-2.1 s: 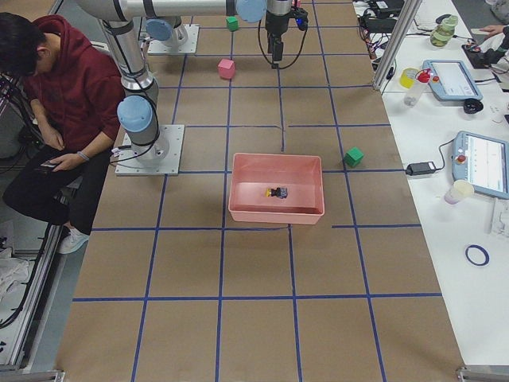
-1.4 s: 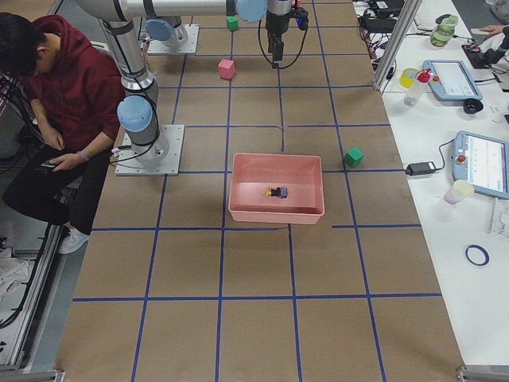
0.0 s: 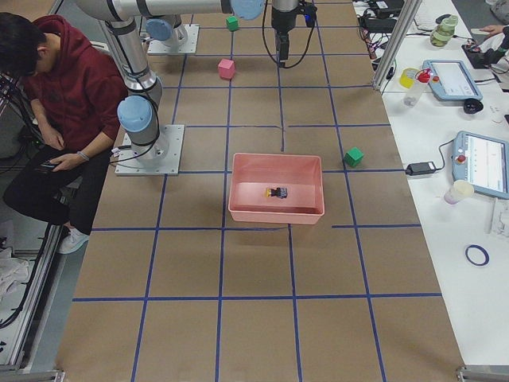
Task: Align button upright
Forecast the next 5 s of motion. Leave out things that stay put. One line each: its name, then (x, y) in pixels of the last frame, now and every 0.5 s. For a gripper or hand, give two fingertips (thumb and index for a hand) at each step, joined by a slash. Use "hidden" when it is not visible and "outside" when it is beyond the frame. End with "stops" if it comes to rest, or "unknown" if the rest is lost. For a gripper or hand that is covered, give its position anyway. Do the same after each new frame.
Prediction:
yellow-capped black push button: (277, 193) (277, 193) (277, 193) (277, 193) (277, 193) (277, 193) (277, 193) (277, 193) (279, 189) (286, 174) (293, 159)
left gripper: (282, 67)/(282, 62) (285, 103)/(285, 97) (288, 138)/(288, 132) (289, 170)/(289, 163) (285, 187)/(285, 180) (283, 194)/(283, 187) (282, 197)/(282, 190) (280, 196)/(280, 190) (281, 191)/(281, 186) (288, 176)/(288, 172) (295, 162)/(295, 157)

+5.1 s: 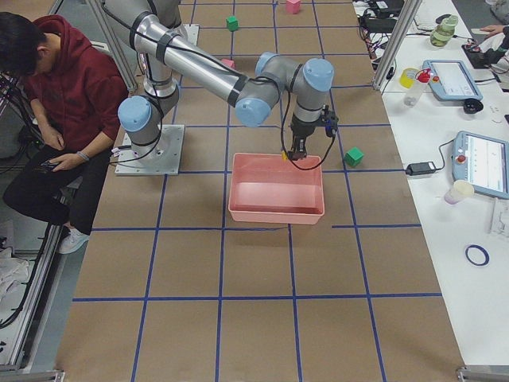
yellow-capped black push button: (294, 155) (300, 129) (306, 103) (307, 87) (303, 82) stops
left gripper: (297, 158)/(297, 154) (302, 132)/(302, 128) (308, 106)/(308, 102) (309, 90)/(309, 86) (304, 84)/(304, 81) (301, 83)/(301, 80) (301, 84)/(301, 80) (303, 86)/(303, 81) (304, 88)/(304, 82) (292, 88)/(292, 83) (285, 82)/(285, 76)
right gripper: outside outside outside outside outside (280, 10)/(279, 6) (279, 12)/(278, 8) (278, 15)/(277, 11) (277, 17)/(276, 13) (290, 35)/(289, 30) (296, 54)/(295, 49)

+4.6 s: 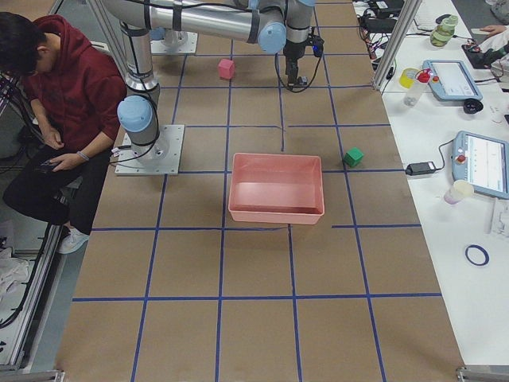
yellow-capped black push button: (299, 81) (299, 81) (299, 81) (299, 81) (299, 81) (299, 81) (299, 81) (300, 80) (302, 76) (296, 74) (291, 73)
left gripper: (291, 88)/(291, 83) (284, 81)/(284, 75) (279, 75)/(279, 70) stops
right gripper: (291, 37)/(290, 32) (296, 56)/(296, 52) (299, 72)/(298, 67) (295, 79)/(295, 74) (293, 83)/(293, 78) (293, 84)/(293, 79) (294, 84)/(294, 79) (297, 81)/(297, 78) (298, 77)/(299, 74) (293, 75)/(296, 73) (287, 72)/(293, 71)
hand of seated person on the left: (60, 143)/(62, 147) (62, 143)/(63, 147) (62, 143)/(61, 148) (58, 144)/(57, 148) (56, 144)/(53, 151) (54, 145)/(52, 155) (52, 145)/(49, 159) stops

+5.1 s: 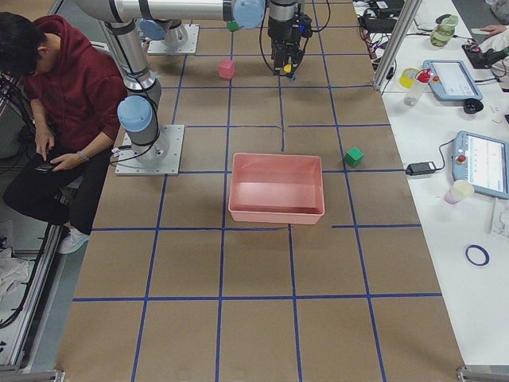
yellow-capped black push button: (289, 72) (287, 75) (284, 78) stops
right gripper: (285, 72)/(292, 71) (283, 74)/(290, 74) (281, 77)/(288, 77) (279, 77)/(286, 77) (278, 67)/(286, 67) (277, 58)/(285, 58) (277, 53)/(285, 53) outside outside outside outside

